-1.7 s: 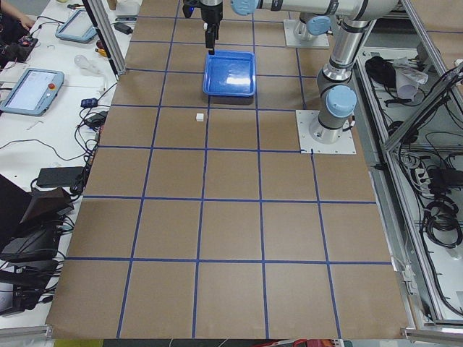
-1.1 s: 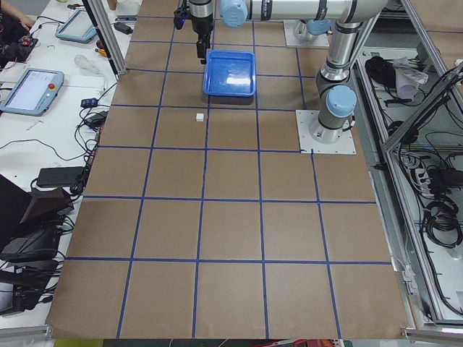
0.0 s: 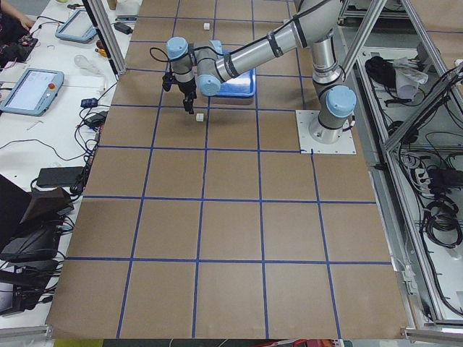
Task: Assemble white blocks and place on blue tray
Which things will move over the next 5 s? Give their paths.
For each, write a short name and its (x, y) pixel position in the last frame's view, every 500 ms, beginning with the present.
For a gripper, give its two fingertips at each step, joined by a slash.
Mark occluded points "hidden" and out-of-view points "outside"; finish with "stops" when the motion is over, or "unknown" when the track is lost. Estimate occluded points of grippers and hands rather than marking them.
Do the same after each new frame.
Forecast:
small white block: (200, 117) (200, 117) (199, 116) (197, 112) (202, 102) (212, 88) (222, 73) (228, 67) (229, 70) stops
robot's left gripper: (192, 114)/(194, 99) (197, 122)/(200, 108) (201, 123)/(202, 113) (199, 119)/(200, 114) (201, 100)/(202, 94) (215, 76)/(215, 72) (225, 71)/(225, 66) (227, 70)/(226, 66) (231, 75)/(230, 70) (230, 76)/(228, 66) (217, 75)/(216, 63)
robot's right gripper: outside outside (218, 0)/outside (216, 4)/(203, 2) (217, 14)/(203, 12) (216, 23)/(203, 21) (215, 26)/(201, 24) (215, 28)/(202, 26) (214, 29)/(202, 27) (211, 29)/(205, 28) (209, 26)/(204, 25)

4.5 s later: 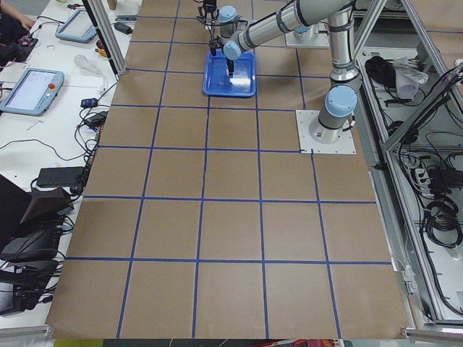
small white block: (207, 26) (209, 31) (211, 37) (214, 43) (219, 53) (225, 59) (227, 63) (227, 65) stops
robot's left gripper: (229, 76)/(228, 66) (217, 76)/(215, 63) (203, 83)/(205, 69) (202, 66)/(205, 52) (206, 59)/(209, 44) (207, 59)/(210, 44) (208, 58)/(211, 44) (208, 59)/(211, 44) stops
robot's right gripper: (211, 29)/(205, 28) (209, 26)/(204, 25) (211, 32)/(205, 32) (217, 46)/(211, 46) (222, 56)/(216, 56) (228, 61)/(222, 62) (230, 65)/(224, 66) (230, 68)/(224, 68) stops

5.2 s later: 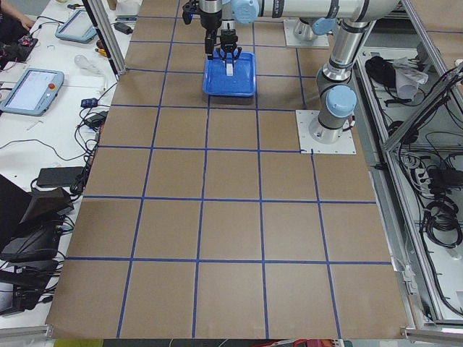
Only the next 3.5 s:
robot's right gripper: (232, 69)/(226, 70) (232, 70)/(226, 70) (235, 69)/(225, 70) (229, 64)/(219, 63) (226, 53)/(213, 51) (220, 33)/(206, 30) (215, 12)/(203, 8) outside

